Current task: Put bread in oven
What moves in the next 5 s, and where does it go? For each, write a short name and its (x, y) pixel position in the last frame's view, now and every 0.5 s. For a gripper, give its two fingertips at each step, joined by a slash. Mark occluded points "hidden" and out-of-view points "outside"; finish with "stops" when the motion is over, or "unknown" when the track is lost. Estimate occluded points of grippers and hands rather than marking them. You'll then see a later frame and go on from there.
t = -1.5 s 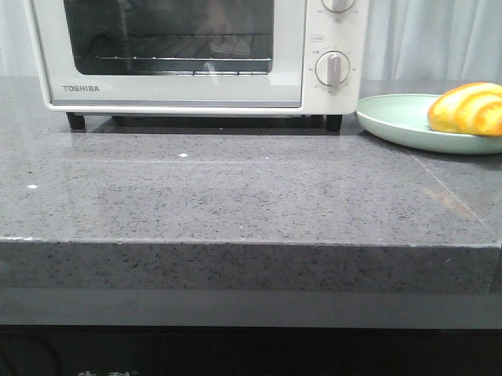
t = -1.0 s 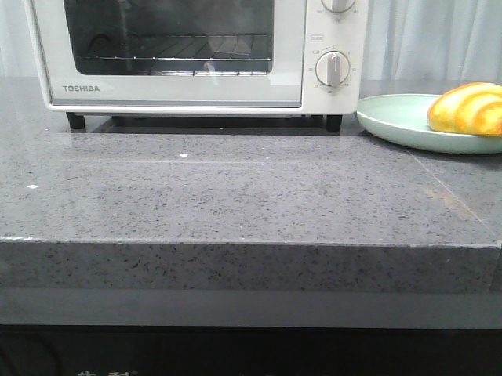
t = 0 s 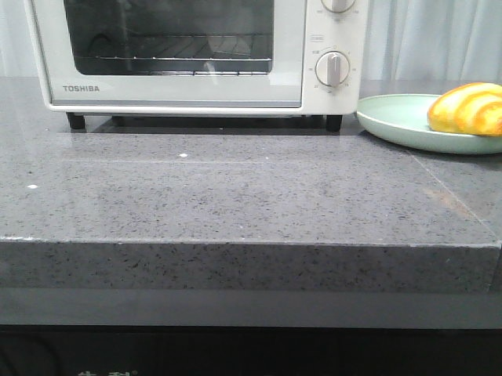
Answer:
white toaster oven door with glass window: (171, 45) (171, 45) (171, 45) (171, 45) (170, 46) (163, 57) (160, 112) (159, 135) stops
robot's left gripper: outside outside outside outside outside outside (103, 90)/(103, 90) outside outside stops

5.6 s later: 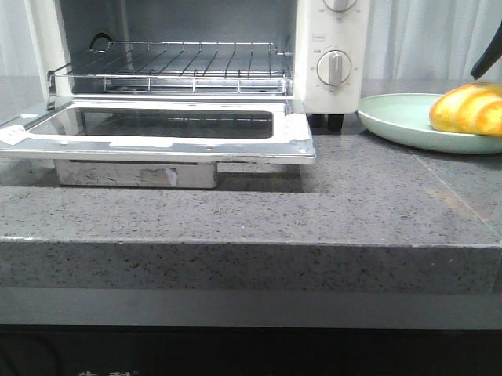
golden croissant: (473, 110) (473, 87) (474, 65) (391, 51) (289, 39) (188, 27) (197, 36) (197, 49) stops
robot's right gripper: (479, 73)/outside (476, 90)/outside (481, 62)/outside (461, 29)/(489, 57) (238, 5)/(264, 31) (198, 2)/(221, 23) (204, 5)/(230, 30) outside/(235, 29) outside outside outside

